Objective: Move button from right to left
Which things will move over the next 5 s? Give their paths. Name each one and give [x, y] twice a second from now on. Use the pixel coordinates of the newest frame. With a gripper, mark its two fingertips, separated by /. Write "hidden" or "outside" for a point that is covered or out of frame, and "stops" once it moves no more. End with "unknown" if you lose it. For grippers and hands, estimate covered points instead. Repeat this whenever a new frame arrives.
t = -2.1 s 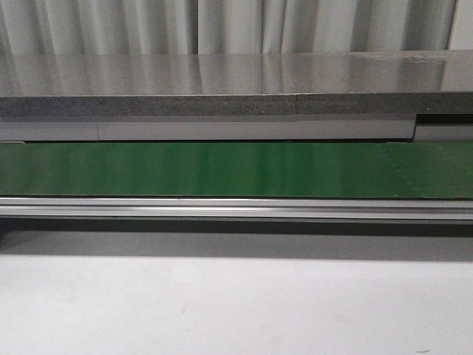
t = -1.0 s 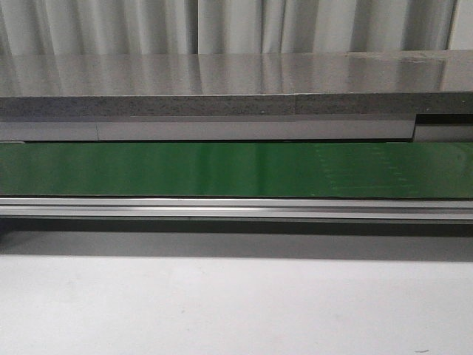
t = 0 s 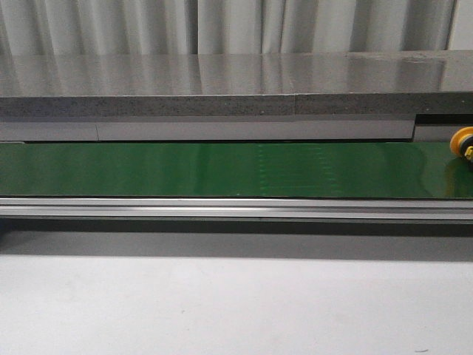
yellow-capped black push button: [472, 153] [452, 155] [421, 156] [386, 156] [353, 156] [320, 156] [288, 156] [256, 156] [225, 156] [193, 156] [161, 155]

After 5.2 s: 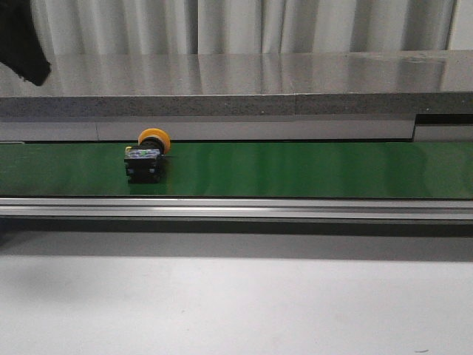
yellow-capped black push button: [148, 155] [127, 155] [106, 154] [88, 147] hidden hidden hidden hidden hidden hidden hidden
black robot gripper: [0, 81]/[41, 81] [22, 110]/[64, 110] [44, 139]/[86, 138] [61, 156]/[103, 154] outside outside outside outside outside outside outside

